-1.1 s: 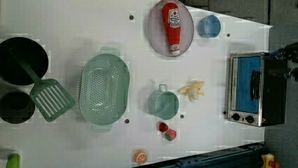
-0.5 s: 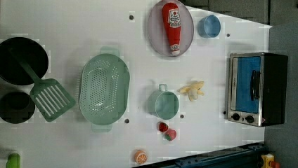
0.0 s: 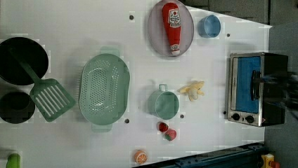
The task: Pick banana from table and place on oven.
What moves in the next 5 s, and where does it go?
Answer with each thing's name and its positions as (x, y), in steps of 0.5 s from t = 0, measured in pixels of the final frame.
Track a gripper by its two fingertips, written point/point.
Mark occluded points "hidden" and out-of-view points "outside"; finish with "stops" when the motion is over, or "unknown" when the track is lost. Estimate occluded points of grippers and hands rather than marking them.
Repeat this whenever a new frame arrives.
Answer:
peeled toy banana: (192, 90) (192, 90) (192, 90) (192, 90) (199, 88) (220, 87) (256, 86) hidden (290, 90) (283, 92) (279, 93)
black robot gripper: (255, 80)/(263, 100) (231, 83)/(241, 100) (208, 86)/(218, 101) (184, 89)/(196, 101) (190, 86)/(199, 95) (211, 84)/(218, 91) (246, 84)/(253, 91) outside (286, 86)/(293, 95) (285, 84)/(296, 99) (287, 83)/(297, 103)

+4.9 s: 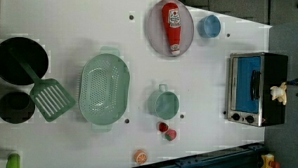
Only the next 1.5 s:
black robot gripper: (285, 83)/(297, 103) (292, 80)/(297, 100) (286, 69)/(293, 89) (265, 73)/(278, 93)

